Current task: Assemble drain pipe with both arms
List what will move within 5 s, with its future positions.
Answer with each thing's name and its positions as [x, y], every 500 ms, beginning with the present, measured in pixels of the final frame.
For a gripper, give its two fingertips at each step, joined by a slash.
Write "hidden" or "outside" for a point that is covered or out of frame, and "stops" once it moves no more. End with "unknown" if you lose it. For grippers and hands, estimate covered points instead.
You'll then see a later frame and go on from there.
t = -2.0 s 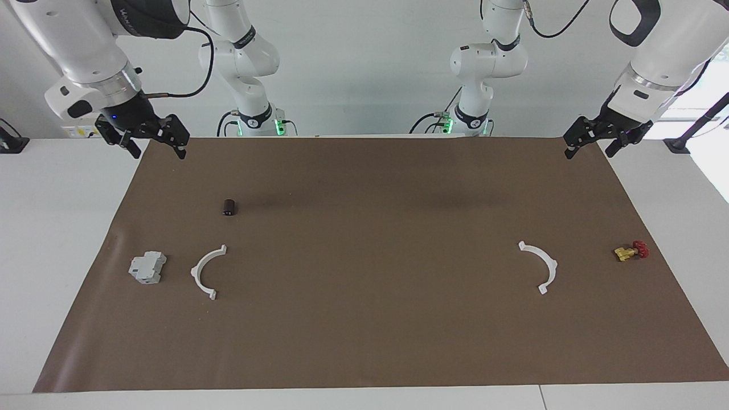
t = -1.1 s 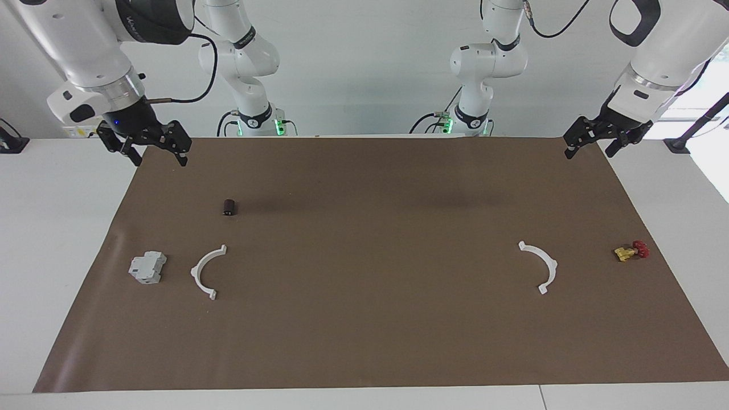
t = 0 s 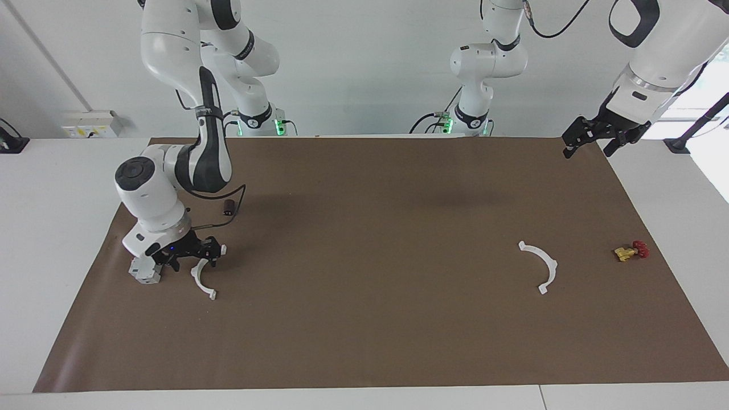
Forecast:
white half-ring pipe clamp: [207, 271] [207, 271] [210, 271] [274, 261] [337, 254] [349, 253] stops
white half-ring pipe clamp: [540, 266] [540, 266] [540, 266] [540, 266] [540, 266] [540, 266] [524, 266] [475, 266] [421, 256] [397, 256] [385, 254]
robot's left gripper: [570, 156]/[608, 154] [561, 191]/[597, 189] [545, 238]/[578, 236] [533, 260]/[563, 257] [538, 266]/[565, 263] [547, 267]/[560, 266] [545, 269]/[552, 269] [491, 269]/[499, 269] [428, 260]/[435, 260] [403, 261]/[410, 262] [390, 259]/[397, 260]
robot's right gripper: [178, 270]/[211, 266] [181, 274]/[206, 271] [191, 274]/[199, 273] [249, 266]/[257, 265] [338, 253]/[345, 252] [335, 255]/[342, 254] [313, 246]/[342, 247] [200, 178]/[242, 181] [165, 151]/[206, 153] stops

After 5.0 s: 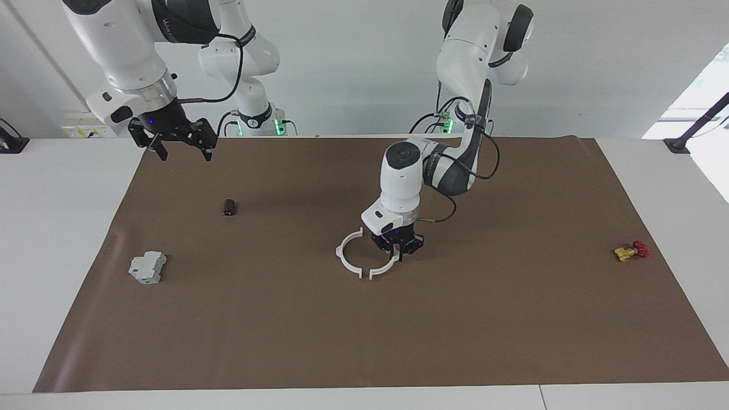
robot's left gripper: [390, 259]/[397, 260] [383, 257]/[390, 258] [381, 257]/[388, 258] [381, 257]/[388, 259] [382, 259]/[389, 260] [382, 259]/[389, 260] [382, 259]/[388, 260] [381, 259]/[388, 261] [372, 256]/[396, 261] [405, 248]/[438, 250] [489, 236]/[523, 230]
robot's right gripper: [165, 157]/[207, 158] [165, 157]/[206, 158] [162, 158]/[203, 158] [145, 157]/[186, 158] stops

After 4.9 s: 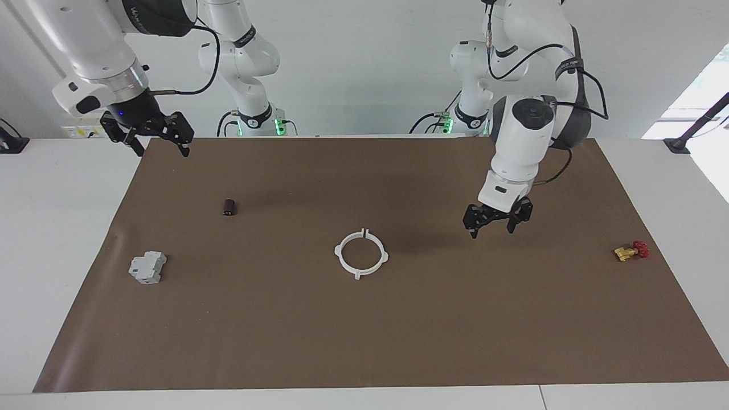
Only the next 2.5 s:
robot's left gripper: [474, 237]/[508, 232] [531, 224]/[564, 219] [563, 193]/[598, 189] [578, 163]/[615, 161] [570, 154]/[607, 153] [574, 155]/[610, 154]

